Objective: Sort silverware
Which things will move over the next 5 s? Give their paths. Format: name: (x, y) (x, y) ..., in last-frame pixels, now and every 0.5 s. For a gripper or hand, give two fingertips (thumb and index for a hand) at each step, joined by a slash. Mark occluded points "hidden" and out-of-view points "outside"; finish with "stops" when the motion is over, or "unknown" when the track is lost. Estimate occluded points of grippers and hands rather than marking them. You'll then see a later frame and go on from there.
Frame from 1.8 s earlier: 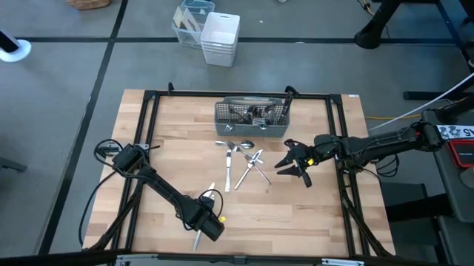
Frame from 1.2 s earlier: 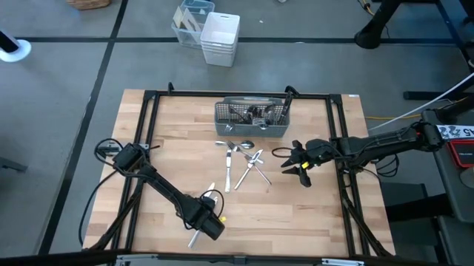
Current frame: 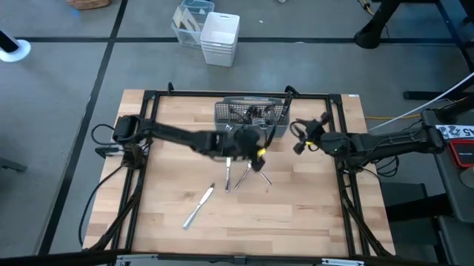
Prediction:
silver table knife: (266, 146) (276, 103) (282, 110) stops
human hand: outside outside outside outside (417, 46)/(416, 52) (354, 10)/(355, 17) outside outside outside outside outside
robot's left gripper: (264, 148)/(265, 149) (277, 104)/(277, 105) (280, 111)/(281, 113) (278, 113)/(281, 118) (279, 115)/(282, 122) (257, 129)/(259, 136) (230, 140)/(232, 146) (223, 151)/(225, 157) (222, 156)/(224, 162) stops
robot's right gripper: (291, 125)/(295, 121) (298, 116)/(302, 112) (294, 117)/(298, 113) (293, 119)/(297, 114) (285, 131)/(288, 126) (277, 145)/(279, 141) (263, 160)/(264, 156) (256, 170)/(257, 166) (251, 171)/(253, 166) (254, 169)/(257, 164) (254, 168)/(255, 166)

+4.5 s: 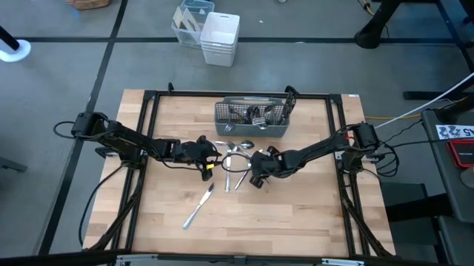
silver fork: (257, 169) (257, 169) (258, 169) (258, 168) (247, 154) (239, 127) (235, 114) stops
robot's left gripper: (222, 156)/(223, 162) (221, 156)/(223, 163) (221, 156)/(223, 163) (221, 156)/(223, 163) (219, 152)/(220, 159) (209, 149)/(210, 156) stops
robot's right gripper: (254, 169)/(257, 164) (254, 168)/(255, 166) (254, 168)/(254, 168) (253, 168)/(253, 168) (243, 155)/(244, 155) (235, 120)/(235, 120) (233, 105)/(233, 105) (230, 109)/(230, 108) stops

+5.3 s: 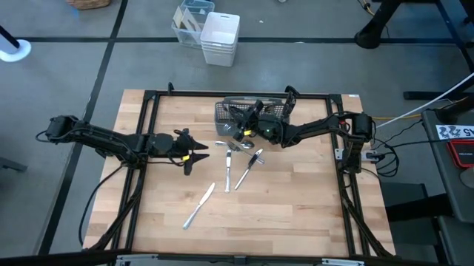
robot's left gripper: (209, 148)/(210, 155) (208, 150)/(209, 156) (205, 175)/(203, 183) (196, 205)/(197, 210) (190, 211)/(193, 214) (192, 207)/(195, 209) (194, 209)/(197, 213) (200, 204)/(203, 210) stops
robot's right gripper: (231, 113)/(235, 108) (234, 112)/(237, 107) (233, 151)/(235, 145) (248, 202)/(247, 196) (254, 218)/(253, 212) (257, 216)/(256, 210) stops

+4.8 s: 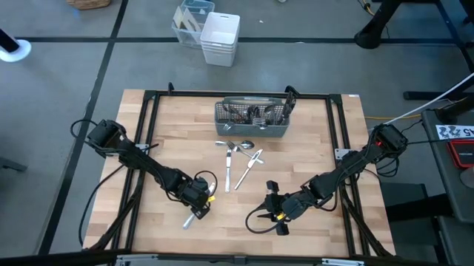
silver table knife: (199, 205) (199, 205) (199, 205) (199, 205) (196, 202) (195, 201) (195, 201) (195, 200) (201, 191) (221, 185) (254, 142)
robot's left gripper: (197, 204)/(201, 209) (196, 205)/(200, 210) (194, 205)/(199, 210) (196, 206)/(201, 211) (195, 202)/(200, 206) (191, 199)/(196, 204) (192, 198)/(197, 203) (193, 198)/(194, 199) (199, 192)/(200, 193) (222, 186)/(223, 187) (255, 148)/(256, 150)
robot's right gripper: (258, 216)/(257, 210) (258, 216)/(257, 210) (258, 216)/(256, 210) (258, 216)/(256, 210) (258, 216)/(257, 210) (258, 218)/(257, 211) (259, 218)/(257, 212) (270, 208)/(269, 201) (274, 192)/(274, 186) (274, 188)/(275, 182) (282, 179)/(283, 173)

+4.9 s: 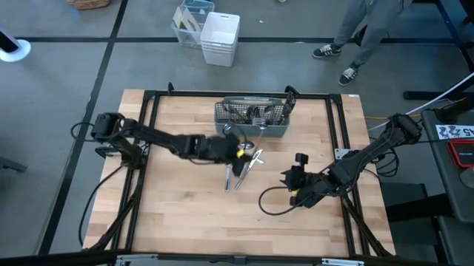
silver table knife: (253, 150) (258, 111) (276, 106) (282, 114) (285, 118) (288, 121) stops
human hand: outside outside outside outside outside (384, 1)/(384, 8) (387, 2)/(385, 9) (386, 6)/(384, 15) (388, 8)/(386, 17) stops
robot's left gripper: (251, 159)/(251, 160) (259, 112)/(260, 114) (275, 104)/(276, 106) (285, 109)/(286, 111) (283, 114)/(284, 116) (283, 115)/(286, 121) (261, 113)/(263, 120) (217, 137)/(218, 142) (209, 158)/(210, 163) (210, 157)/(211, 162) (217, 160)/(219, 165)
robot's right gripper: (280, 180)/(281, 174) (282, 179)/(283, 173) (281, 180)/(282, 174) (280, 181)/(281, 175) (280, 181)/(281, 175) (280, 181)/(281, 175) (277, 182)/(278, 175) (260, 169)/(262, 163) (244, 156)/(247, 152) (249, 164)/(252, 162) (251, 167)/(255, 167)

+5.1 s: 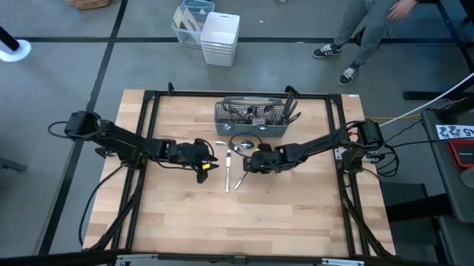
human hand: (390, 9)/(388, 18) (391, 9)/(389, 18) (392, 9)/(390, 18) (393, 9)/(391, 18) (388, 8)/(386, 16) (371, 5)/(372, 12) (356, 1)/(360, 6) outside outside outside outside
robot's left gripper: (218, 161)/(219, 166) (219, 160)/(219, 166) (219, 160)/(219, 166) (219, 160)/(219, 166) (219, 160)/(219, 166) (219, 160)/(219, 166) (218, 161)/(218, 167) (218, 161)/(218, 167) (218, 158)/(219, 164) (218, 150)/(219, 156) (217, 144)/(219, 150)
robot's right gripper: (249, 169)/(253, 169) (249, 169)/(253, 171) (246, 166)/(250, 168) (245, 168)/(250, 170) (249, 169)/(253, 170) (253, 169)/(256, 170) (257, 169)/(259, 169) (259, 174)/(262, 173) (259, 170)/(261, 169) (258, 169)/(260, 167) (249, 166)/(251, 164)

